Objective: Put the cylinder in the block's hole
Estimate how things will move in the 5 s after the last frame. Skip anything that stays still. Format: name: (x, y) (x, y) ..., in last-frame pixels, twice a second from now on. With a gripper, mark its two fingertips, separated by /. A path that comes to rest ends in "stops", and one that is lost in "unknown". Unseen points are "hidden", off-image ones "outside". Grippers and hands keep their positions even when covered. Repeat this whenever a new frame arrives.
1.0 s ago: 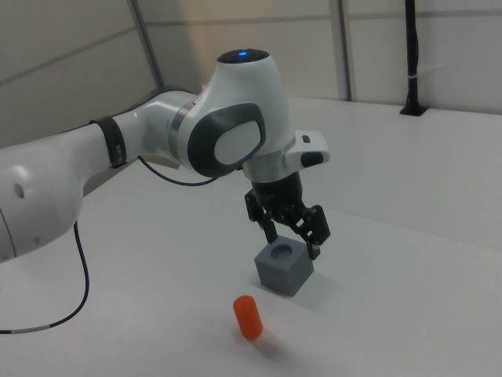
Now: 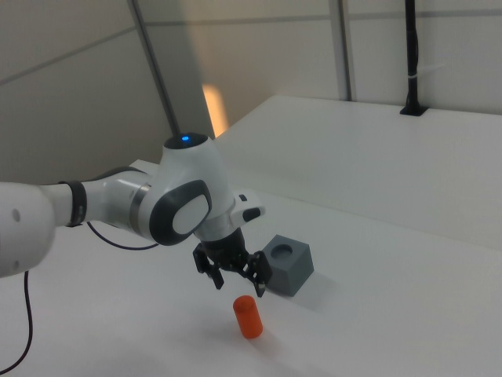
orange cylinder: (248, 317) (248, 317) (246, 286) (245, 254) (259, 246) (274, 238) (277, 239) (278, 242) stops
gripper: (261, 293)/(223, 286) (262, 311)/(225, 306) (256, 311)/(235, 309) (253, 252)/(232, 248) (277, 229)/(257, 224) (286, 232)/(267, 227) (286, 239)/(266, 234) (286, 239)/(267, 234) (290, 236)/(270, 231) (287, 244)/(267, 239) (291, 241)/(261, 234)

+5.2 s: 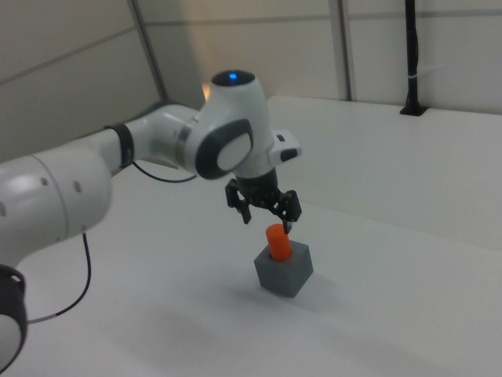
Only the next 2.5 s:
gripper: (287, 231)/(250, 222) (280, 244)/(239, 239) (280, 245)/(240, 238) (282, 243)/(243, 235) (282, 248)/(244, 239) (286, 249)/(247, 240)

